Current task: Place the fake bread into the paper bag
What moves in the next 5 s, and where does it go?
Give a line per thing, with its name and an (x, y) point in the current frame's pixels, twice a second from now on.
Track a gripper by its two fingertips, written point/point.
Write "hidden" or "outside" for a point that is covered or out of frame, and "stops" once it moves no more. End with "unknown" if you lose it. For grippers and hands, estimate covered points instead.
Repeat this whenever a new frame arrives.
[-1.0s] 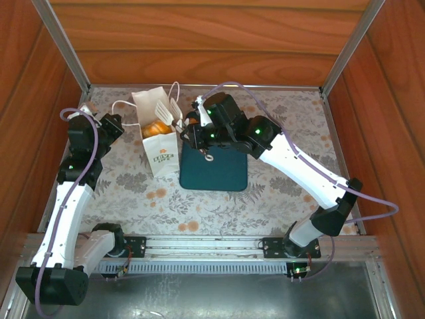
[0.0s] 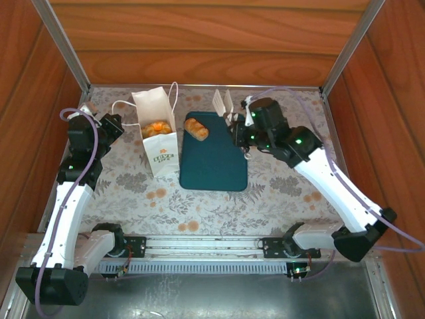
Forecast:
oblong golden fake bread: (196, 129) (196, 129) (196, 129) (196, 128) (197, 127) (198, 126) (203, 109) (212, 74) (175, 70) (163, 85) (151, 99)
white-tipped metal tongs: (231, 120) (224, 130) (218, 140) (214, 145) (214, 143) (215, 141) (221, 131) (230, 108) (202, 105) (189, 114) (177, 123)
robot's right gripper: (228, 130)/(237, 129) (217, 155)/(226, 151) (213, 155)/(222, 149) (215, 152)/(224, 147) (214, 150)/(223, 145) (215, 149)/(221, 145) (224, 146)/(230, 144) (231, 120)/(236, 119) (199, 118)/(204, 115) (179, 130)/(184, 127) (179, 135)/(184, 132)

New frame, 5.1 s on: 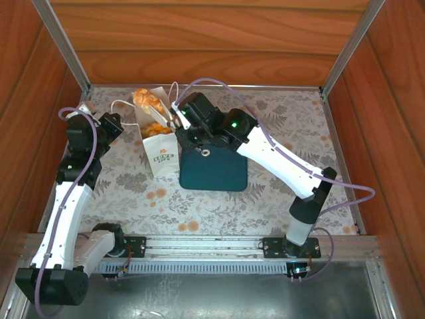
oblong golden fake bread: (149, 102) (149, 107) (147, 115) stops
white-tipped metal tongs: (174, 125) (173, 128) (174, 127) (189, 108) (237, 116) (267, 132) (270, 149) (262, 155) (259, 157) stops
robot's left gripper: (117, 115)/(117, 115) (117, 115)/(117, 115) (117, 115)/(117, 114) (115, 115)/(119, 110) (105, 105)/(121, 90) (71, 116)/(90, 95) (74, 148)/(92, 128) (85, 150)/(103, 133) (87, 145)/(105, 129) (93, 148)/(117, 139) (100, 148)/(124, 143)
robot's right gripper: (178, 136)/(185, 132) (177, 139)/(187, 133) (178, 138)/(185, 134) (193, 120)/(199, 116) (238, 124)/(244, 123) (267, 139)/(273, 140) (265, 153)/(271, 155) (256, 161)/(266, 165) (252, 153)/(272, 161) (272, 136)/(294, 145) (276, 144)/(299, 148)

